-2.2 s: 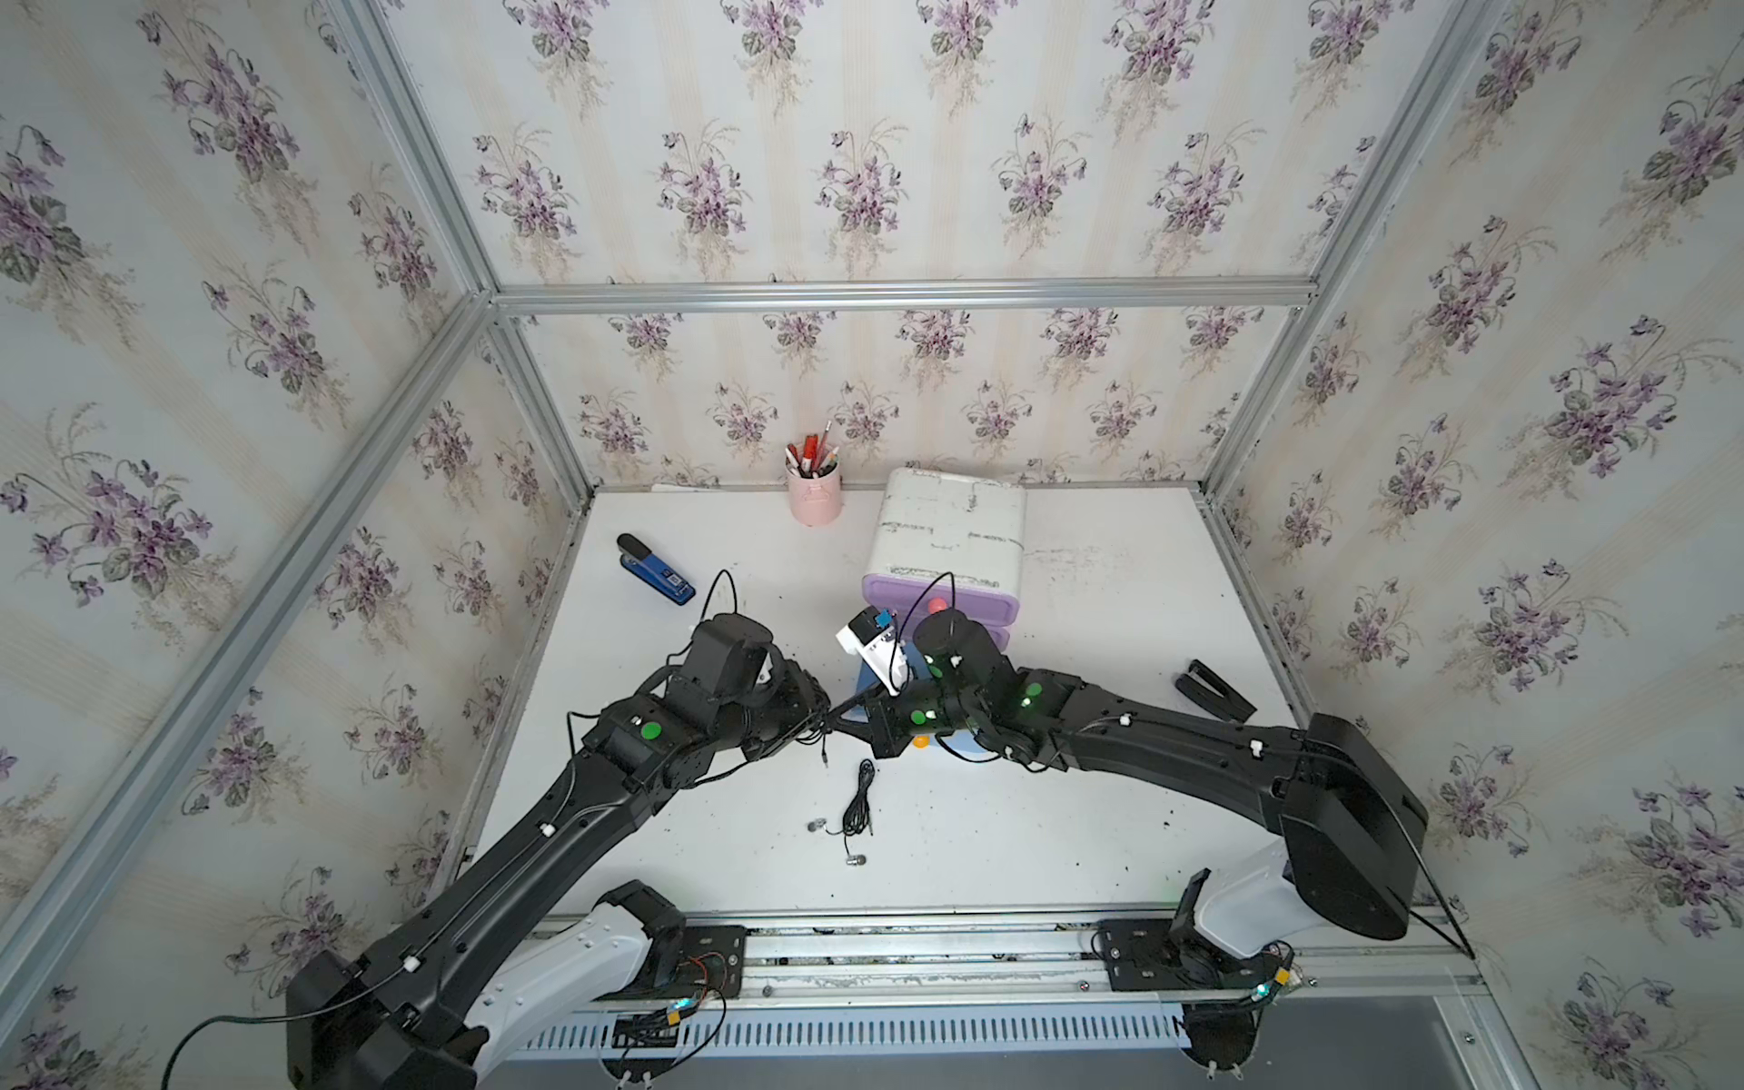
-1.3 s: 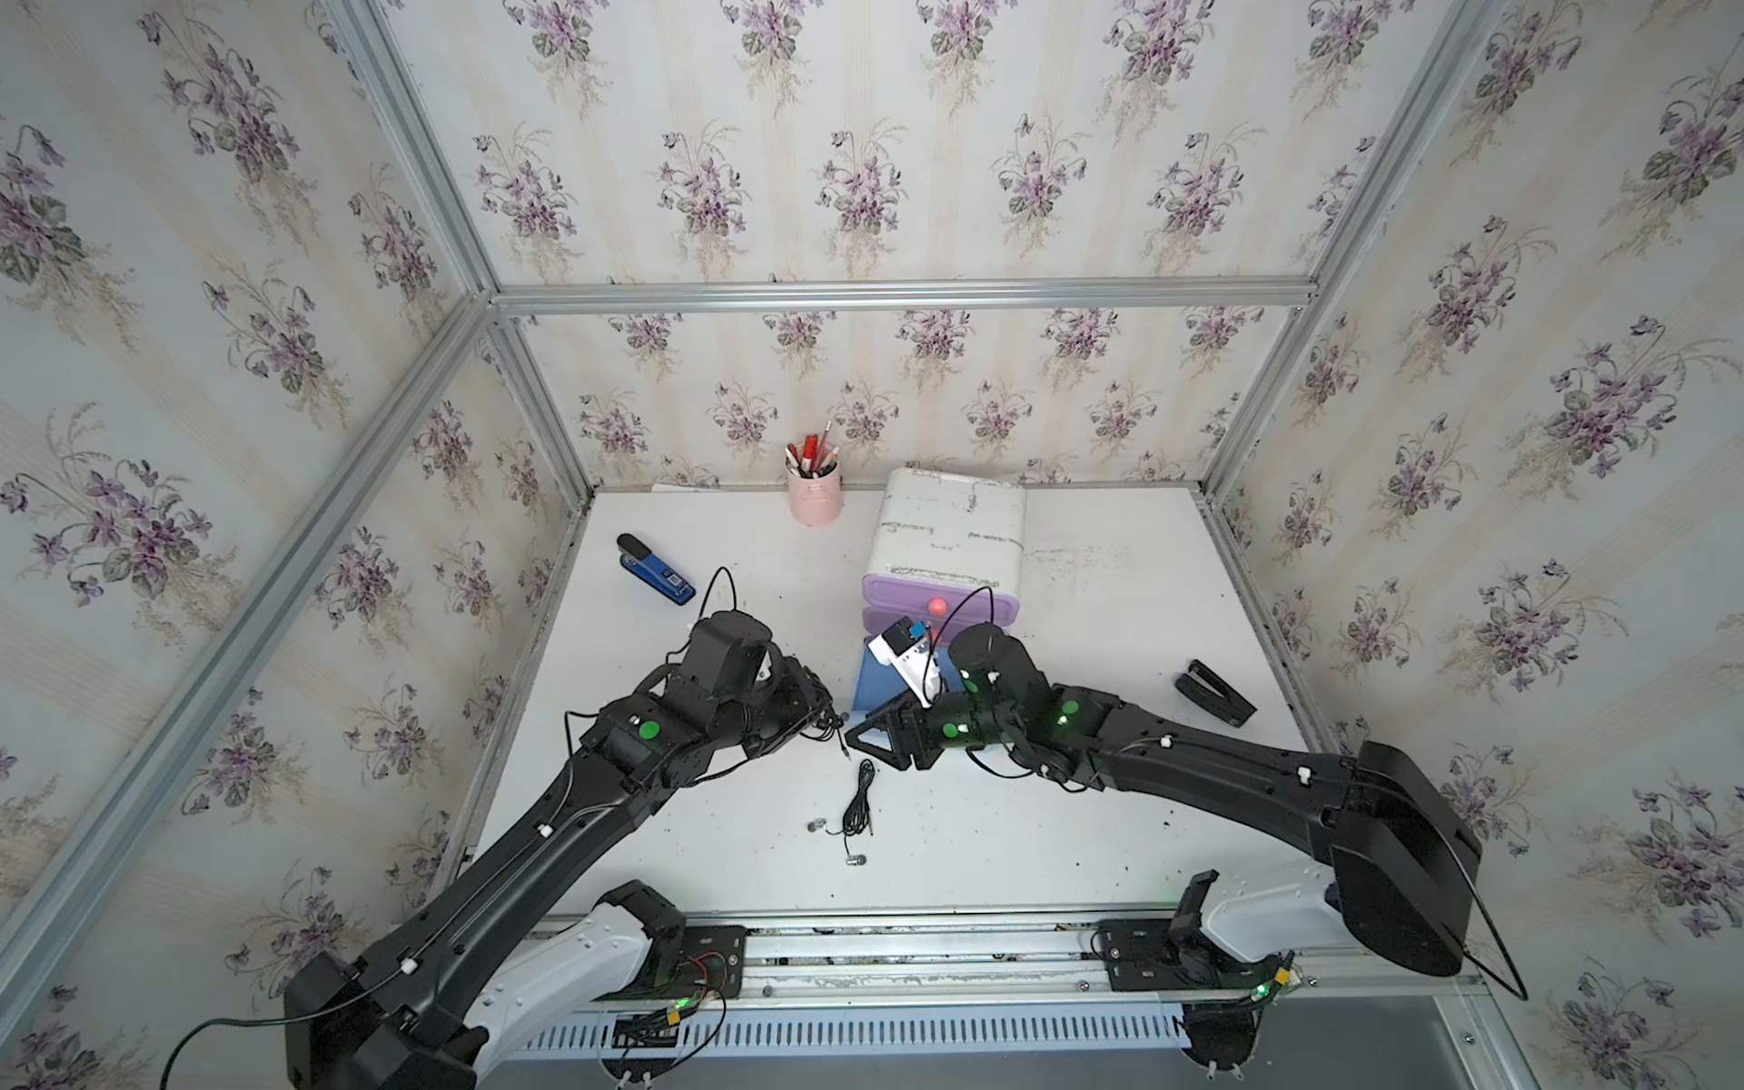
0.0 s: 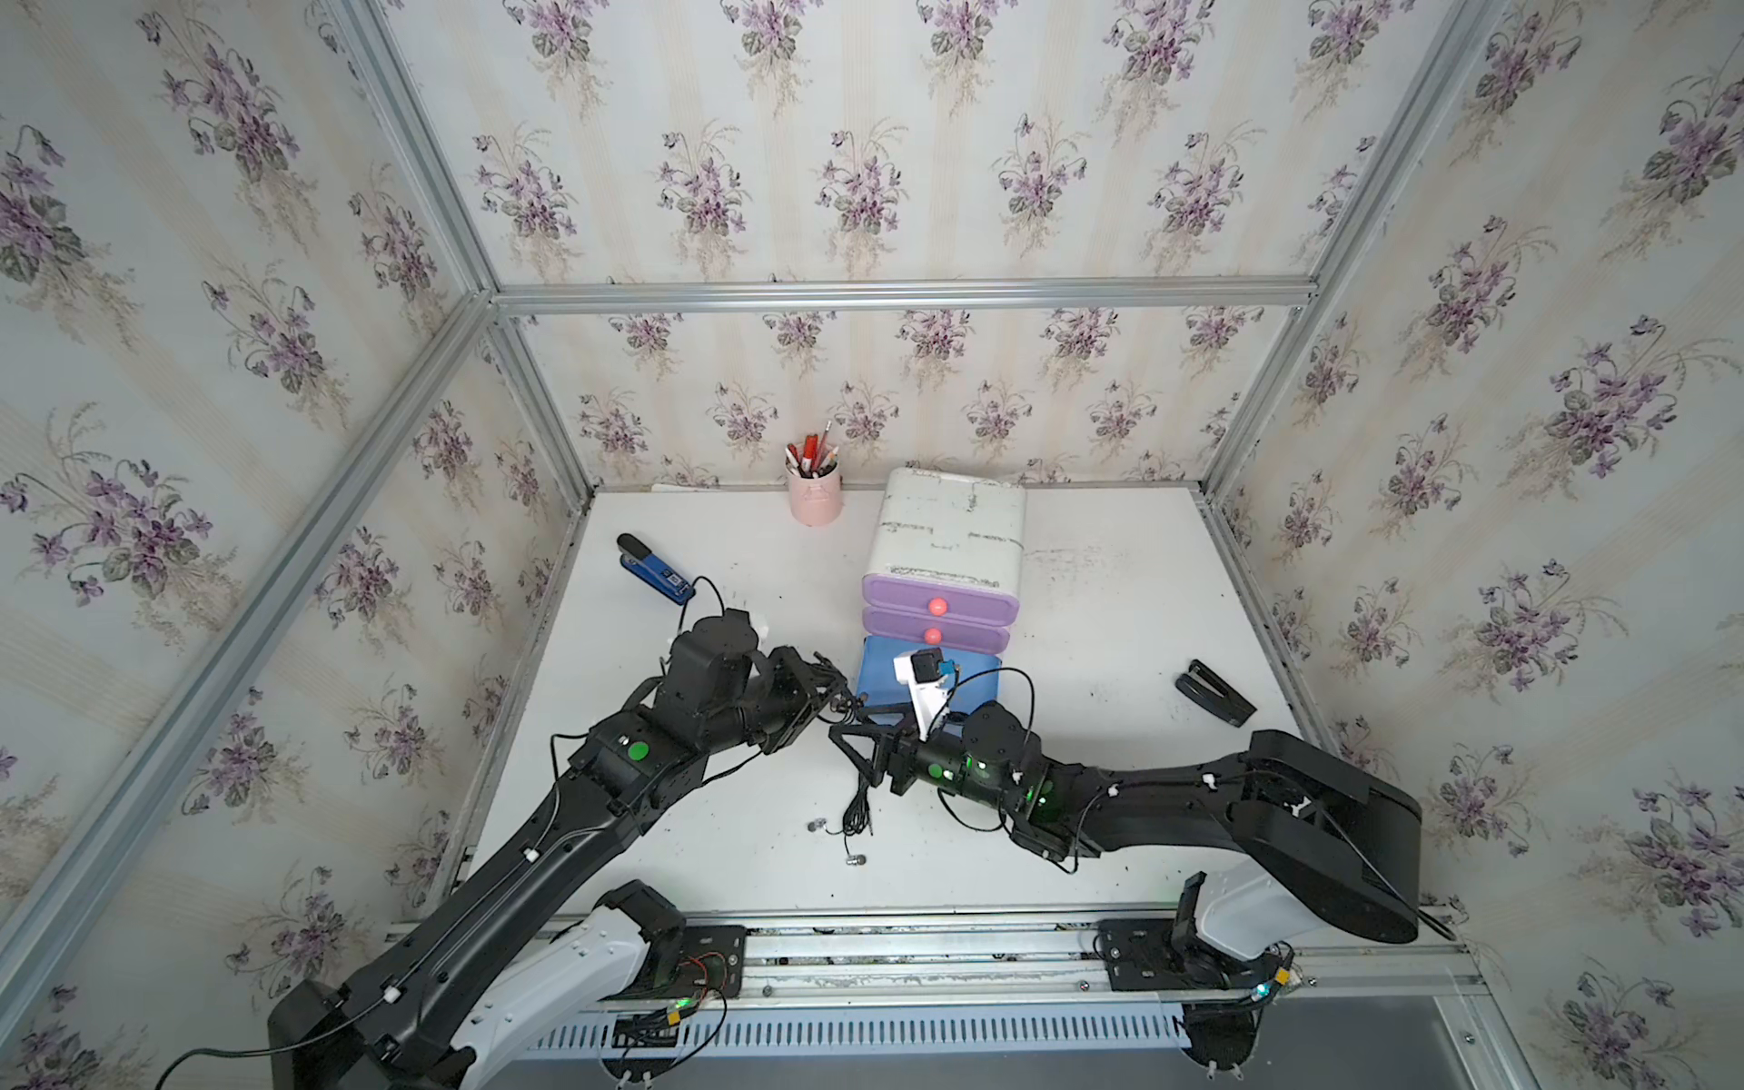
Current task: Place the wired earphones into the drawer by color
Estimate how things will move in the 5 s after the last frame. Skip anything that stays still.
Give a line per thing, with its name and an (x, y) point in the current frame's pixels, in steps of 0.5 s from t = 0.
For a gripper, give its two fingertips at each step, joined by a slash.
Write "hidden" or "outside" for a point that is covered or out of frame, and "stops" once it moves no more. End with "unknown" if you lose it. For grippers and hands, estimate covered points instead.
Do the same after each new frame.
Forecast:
black coiled wired earphones: (839, 706) (834, 703) (837, 706) (887, 704) (936, 701) (953, 699) (949, 698) (954, 698) (944, 700) stops
robot's left gripper: (839, 682)/(842, 678) (839, 684)/(843, 679) (834, 687)/(842, 676) (806, 674)/(830, 653) (795, 692)/(822, 674) (794, 693)/(821, 676) (791, 697)/(818, 680) (788, 708)/(816, 690) stops
robot's right gripper: (831, 731)/(856, 713) (837, 713)/(846, 708) (839, 713)/(841, 712) (892, 680)/(894, 679) (948, 692)/(950, 693) (964, 688)/(966, 690) (953, 675)/(966, 685) (967, 663)/(996, 681) (954, 673)/(979, 687) (960, 683)/(987, 687) (971, 711)/(997, 711)

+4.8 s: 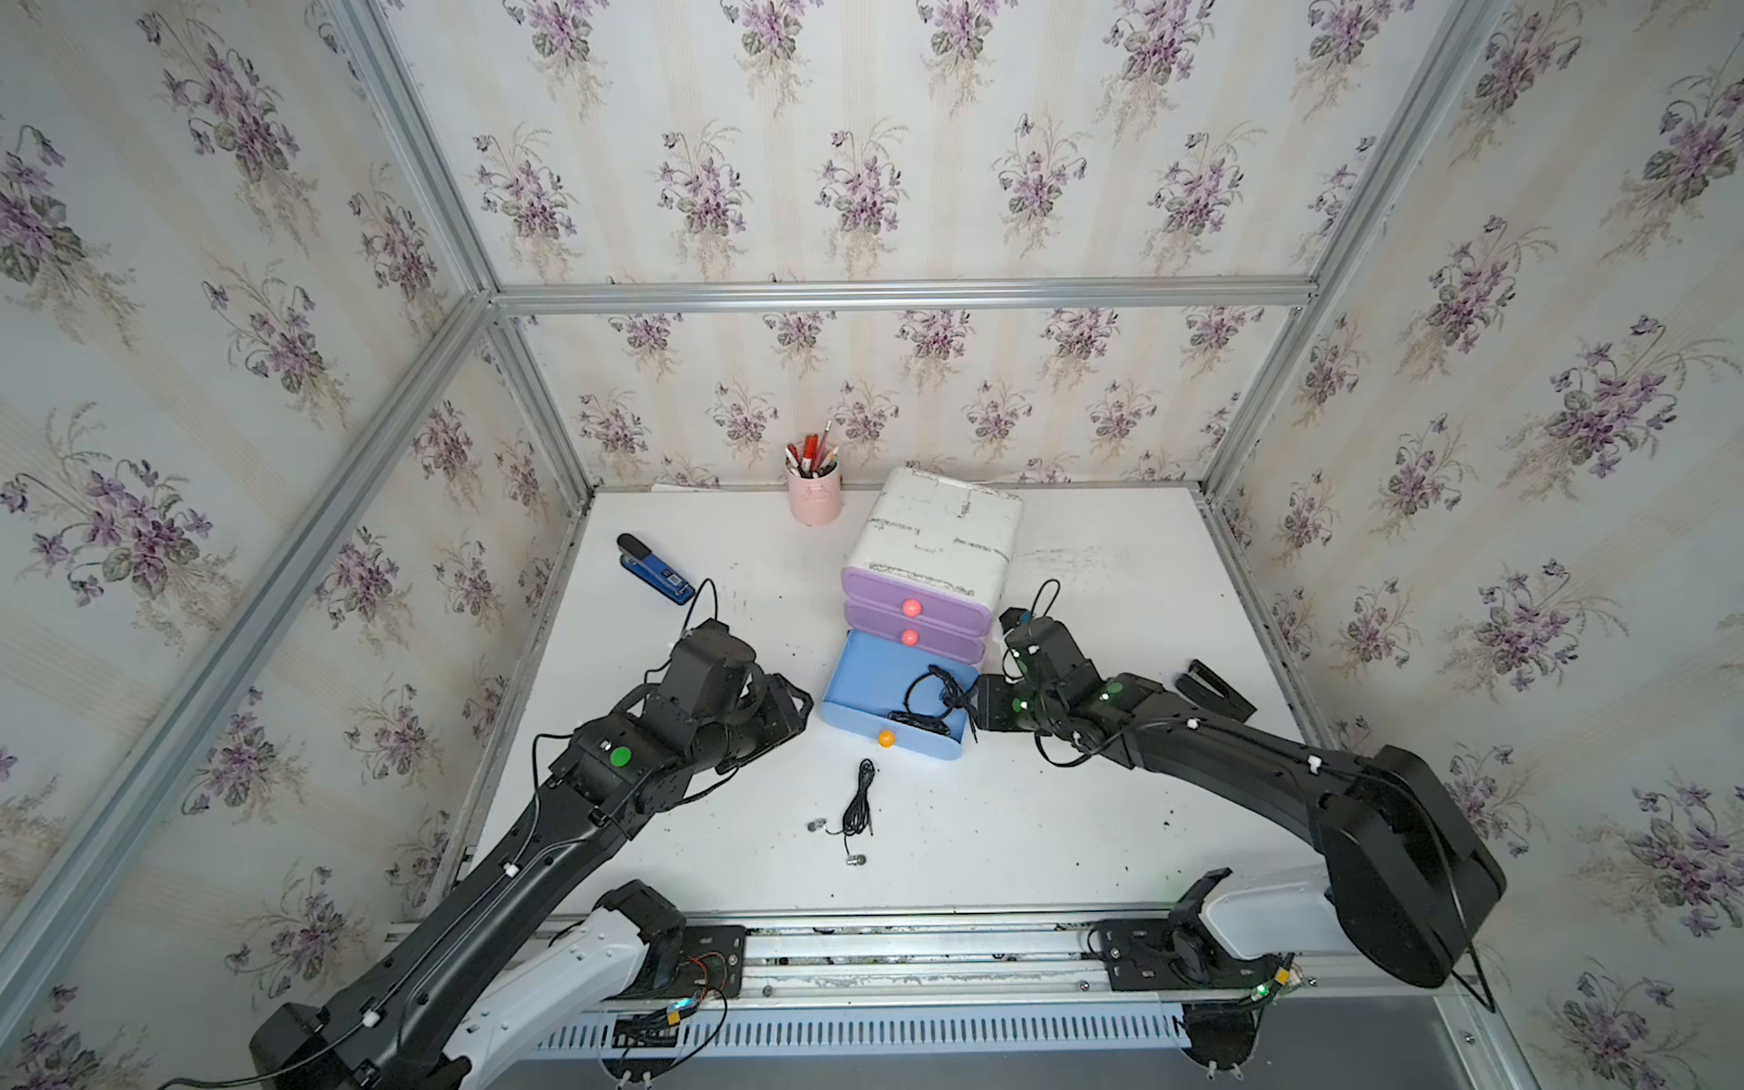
robot's right gripper: (963, 700)/(990, 700) (970, 726)/(995, 728) (961, 720)/(972, 721) (959, 703)/(961, 704) (963, 726)/(979, 730) (949, 720)/(962, 724) (947, 722)/(951, 724) (942, 708)/(944, 709) (924, 694)/(925, 695) stops

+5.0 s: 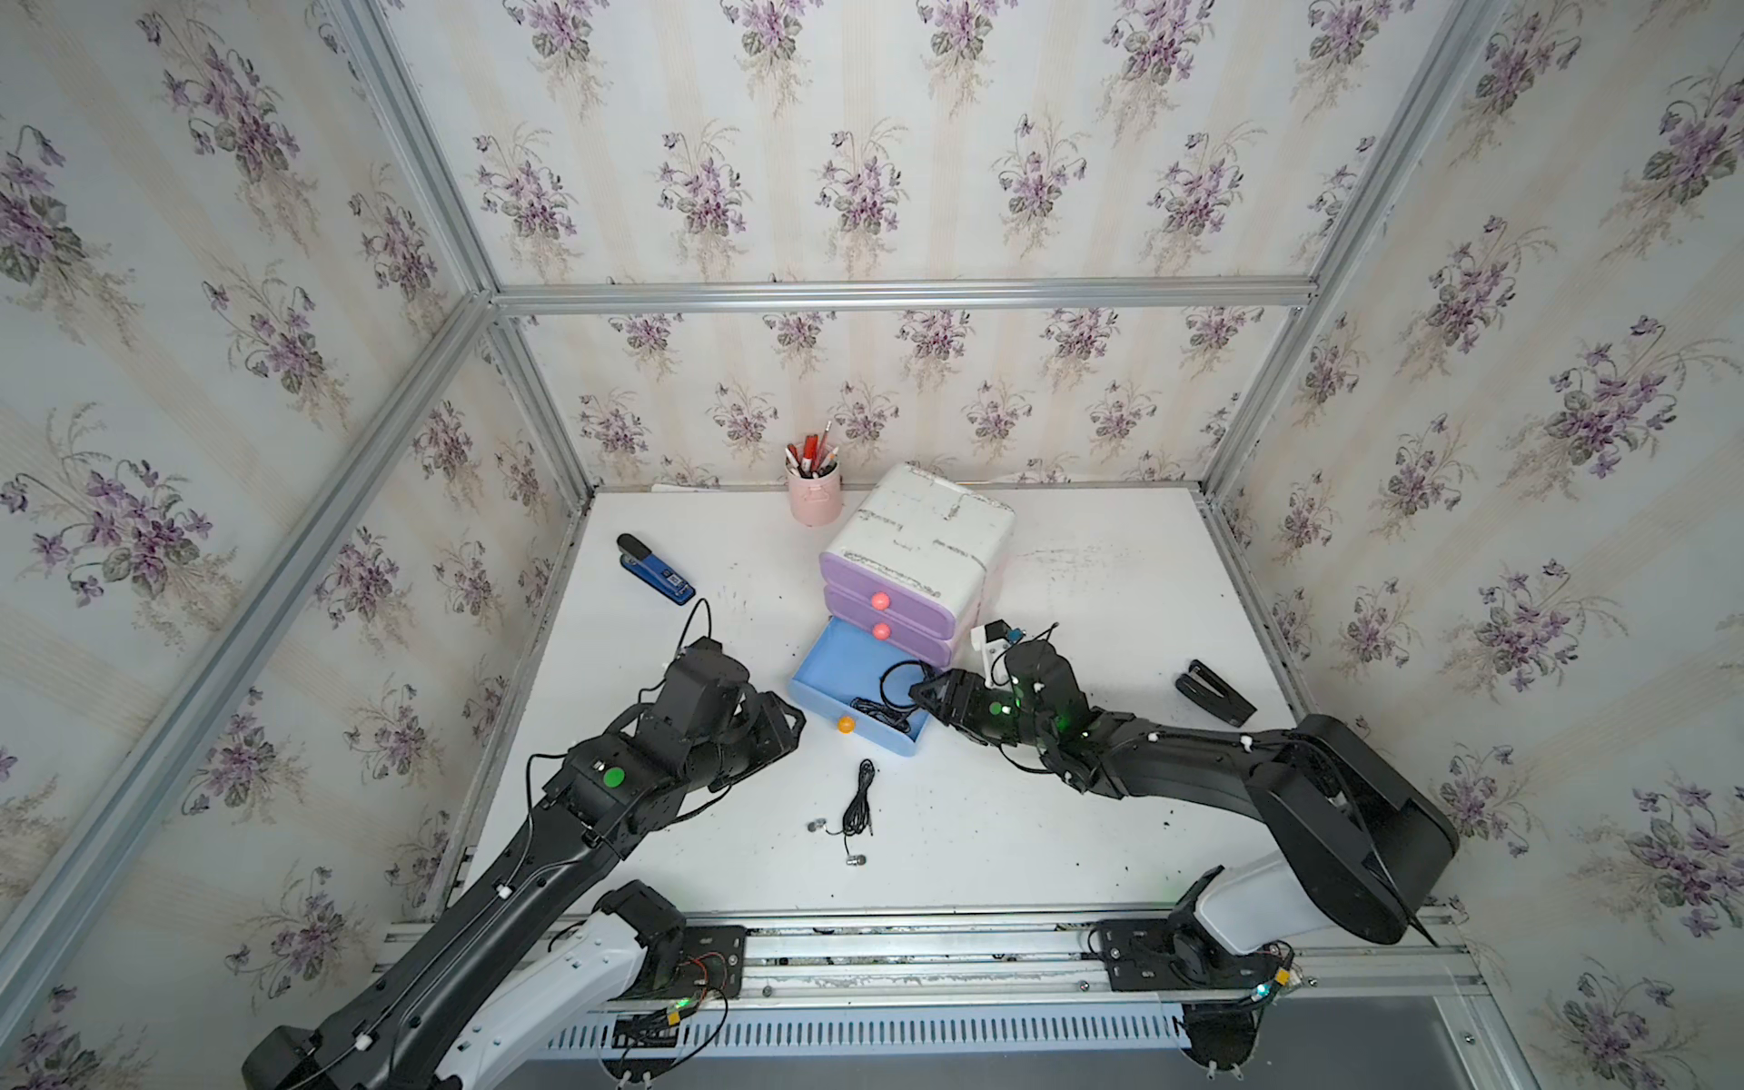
black bundled wired earphones: (853, 812) (853, 812) (853, 812) (853, 812) (853, 812) (852, 808) (829, 739) (837, 679) (857, 683) stops
robot's left gripper: (775, 735)/(804, 717) (782, 750)/(813, 735) (806, 821)/(843, 828) (853, 789)/(887, 799) (854, 800)/(876, 805) (858, 800)/(863, 801) (829, 714)/(833, 714) (828, 642)/(832, 641) (849, 657)/(852, 656) (846, 677)/(865, 668) (840, 664)/(870, 651)
robot's right gripper: (911, 691)/(934, 705) (928, 690)/(952, 701) (963, 702)/(991, 712) (967, 709)/(995, 719) (970, 708)/(999, 717) (972, 708)/(1000, 716) (969, 705)/(998, 713) (973, 711)/(1003, 719) (975, 714)/(1005, 721) (977, 710)/(1007, 717) (984, 692)/(1014, 701)

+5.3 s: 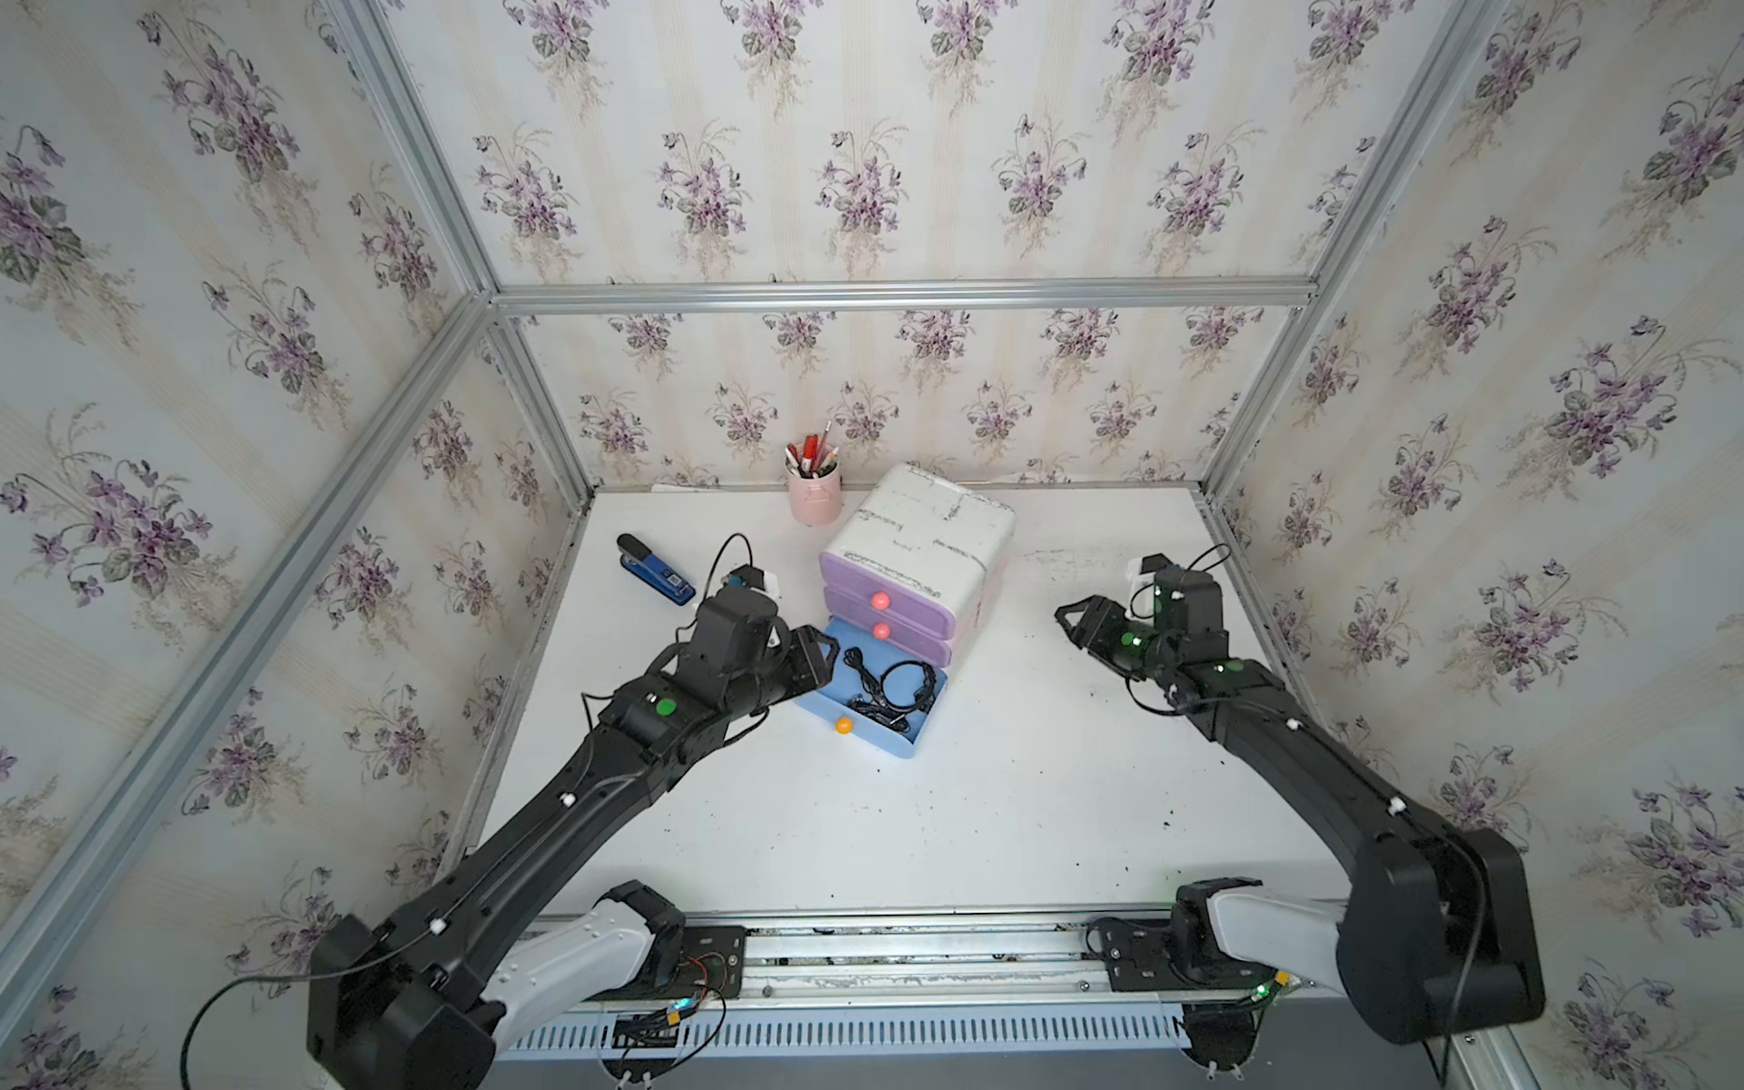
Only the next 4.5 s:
blue drawer with orange knob: (869, 687) (873, 681) (877, 676) (901, 652) (921, 639) (937, 629) stops
purple drawer cabinet with white top: (918, 561) (918, 561) (918, 561) (927, 558) (940, 552) stops
robot's left gripper: (810, 656)/(839, 645) (818, 767)/(818, 767) (846, 714)/(846, 714) (876, 664)/(876, 664) (916, 657)/(916, 657) (925, 678)/(928, 676) (723, 593)/(796, 579) (620, 648)/(691, 638) (640, 640)/(706, 634) (646, 637)/(712, 633)
robot's right gripper: (1055, 614)/(1081, 631) (1034, 504)/(1040, 509) (1005, 521)/(1010, 525) (999, 540)/(1004, 544) (1019, 532)/(1028, 540) (1046, 506)/(1065, 523) (1090, 536)/(1145, 549) (1111, 646)/(1180, 660) (1131, 616)/(1200, 631) (1122, 618)/(1191, 632)

